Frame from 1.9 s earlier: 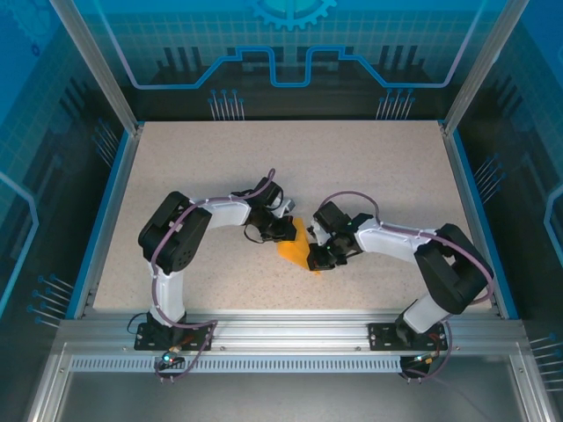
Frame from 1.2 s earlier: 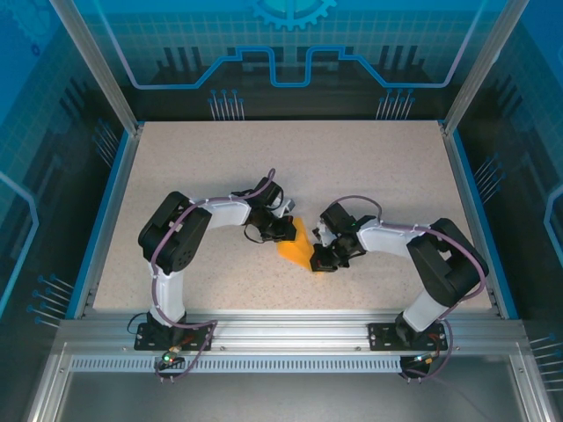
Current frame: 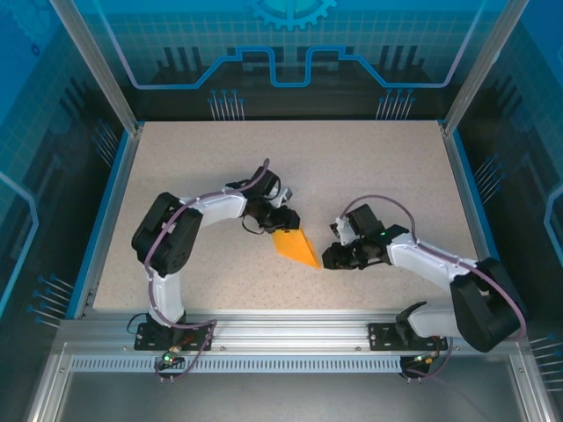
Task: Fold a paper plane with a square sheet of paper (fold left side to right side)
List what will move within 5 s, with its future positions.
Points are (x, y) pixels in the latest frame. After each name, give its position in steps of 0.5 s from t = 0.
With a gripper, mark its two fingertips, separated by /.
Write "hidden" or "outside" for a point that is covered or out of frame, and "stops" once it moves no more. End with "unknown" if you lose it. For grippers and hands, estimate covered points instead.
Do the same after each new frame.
orange folded paper: (293, 241) (294, 241) (294, 241) (295, 242) (296, 227) (298, 212) (299, 198) (305, 197) (310, 197) (311, 207) (309, 225)
robot's left gripper: (288, 231)/(298, 229) (273, 232)/(286, 227) (276, 240)/(288, 234) (288, 229)/(297, 225) (299, 218)/(299, 218) (294, 176)/(294, 176) (296, 179)/(296, 179) (295, 182)/(298, 181) (258, 185)/(274, 180) (213, 189)/(238, 181) (210, 193)/(236, 185)
robot's right gripper: (324, 264)/(328, 264) (321, 244)/(336, 242) (319, 238)/(335, 237) (320, 239)/(339, 239) (324, 235)/(344, 239) (318, 227)/(328, 231) (310, 210)/(314, 212) (312, 205)/(313, 206) (315, 205)/(315, 205) (323, 216)/(324, 215) (312, 234)/(313, 232)

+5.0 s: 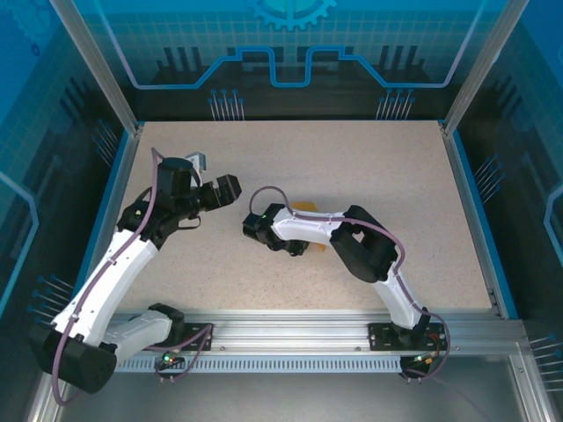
orange folded paper: (309, 225) (309, 233) (309, 233) (309, 233) (308, 234) (304, 238) (304, 242) (304, 242) (305, 243) (303, 238) (300, 235)
robot's left gripper: (210, 193)/(236, 185) (222, 204)/(246, 194) (252, 220)/(270, 208) (287, 230)/(303, 221) (299, 225)/(300, 224) (295, 226)/(296, 226) (296, 229)/(296, 229) (296, 229)/(296, 229) (283, 227)/(295, 227) (287, 242)/(303, 252) (291, 247)/(307, 262)
robot's right gripper: (312, 235)/(313, 232) (299, 252)/(310, 241) (317, 238)/(336, 231) (330, 231)/(356, 232) (325, 226)/(348, 229) (317, 222)/(330, 222) (309, 224)/(316, 224) (310, 224)/(313, 223) (315, 227)/(315, 227) (314, 219)/(314, 219) (311, 221)/(311, 221)

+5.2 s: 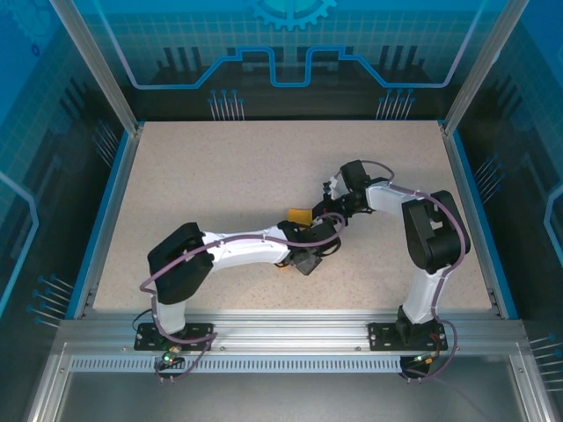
robot's left gripper: (292, 246)/(307, 261) (291, 250)/(298, 257) (295, 253)/(296, 255) (299, 253)/(299, 253) (305, 251)/(305, 251) (301, 255)/(302, 255) (300, 250)/(301, 250) (298, 249)/(298, 248) (295, 250)/(296, 250) (295, 250)/(296, 249) (289, 248)/(295, 245)
robot's right gripper: (311, 221)/(311, 221) (311, 223)/(311, 223) (311, 222)/(313, 223) (331, 207)/(346, 211) (332, 232)/(347, 236) (319, 233)/(333, 237) (310, 236)/(323, 239) (301, 232)/(313, 236) (298, 231)/(308, 235) stops

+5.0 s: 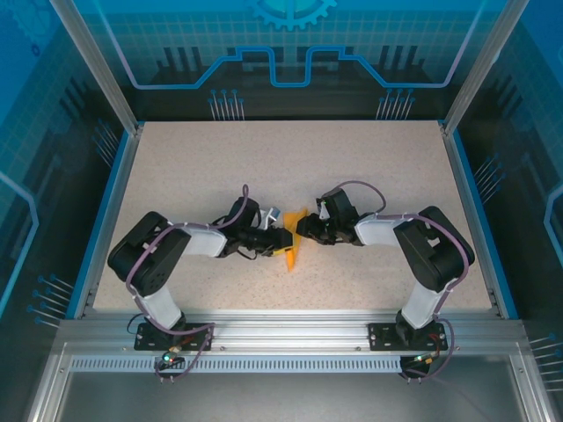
robot's left gripper: (289, 248)/(295, 244) (283, 240)/(291, 234) (289, 237)/(293, 234) (290, 235)/(291, 235) stops
robot's right gripper: (297, 231)/(306, 235) (297, 231)/(306, 235) (297, 231)/(306, 235) (296, 230)/(307, 234) (294, 221)/(308, 227) (291, 219)/(304, 225) stops

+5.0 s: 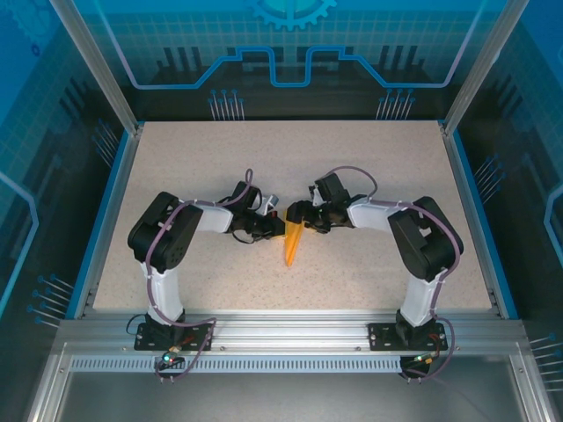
robot's left gripper: (287, 234)/(287, 234) (287, 234)/(287, 234) (287, 234)/(287, 234) (287, 234)/(287, 234) (287, 234)/(288, 234) (282, 228)/(286, 227) (294, 244)/(298, 243) (293, 252)/(297, 251) (292, 254)/(296, 253) (292, 257)/(297, 256) (292, 258)/(295, 257)
robot's right gripper: (288, 219)/(305, 225) (296, 217)/(302, 219) (293, 218)/(297, 219) (295, 222)/(298, 223) stops

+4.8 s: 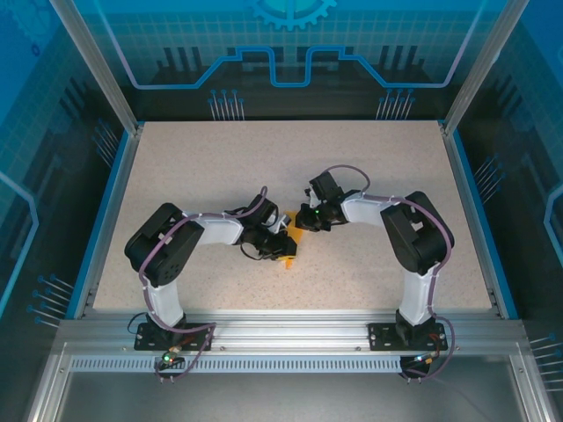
robot's right gripper: (297, 226)/(299, 226) (296, 232)/(296, 232) (292, 239)/(292, 239) (294, 236)/(294, 236) (301, 224)/(301, 224) (304, 218)/(304, 218) (307, 209)/(308, 209) (316, 191)/(316, 191) (311, 207)/(311, 207) (294, 222)/(294, 222) (295, 231)/(295, 231)

